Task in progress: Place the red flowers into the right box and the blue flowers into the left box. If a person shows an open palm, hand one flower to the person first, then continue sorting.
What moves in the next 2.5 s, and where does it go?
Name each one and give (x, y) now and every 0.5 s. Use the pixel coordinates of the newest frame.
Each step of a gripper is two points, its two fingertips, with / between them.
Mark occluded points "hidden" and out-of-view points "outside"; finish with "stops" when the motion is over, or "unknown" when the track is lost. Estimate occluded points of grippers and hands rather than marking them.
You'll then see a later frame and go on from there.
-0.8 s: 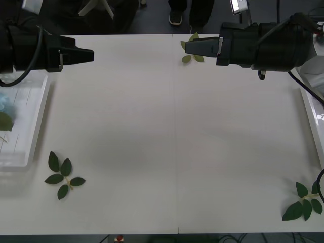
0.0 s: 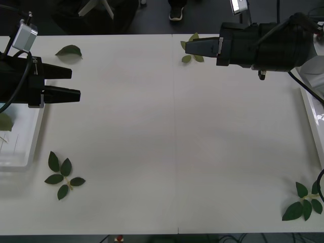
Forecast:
right gripper: (185, 48)/(193, 44) (185, 48)/(193, 44) (185, 48)/(193, 44) (185, 48)/(193, 44) (194, 47)/(201, 40) (229, 53)/(232, 44)

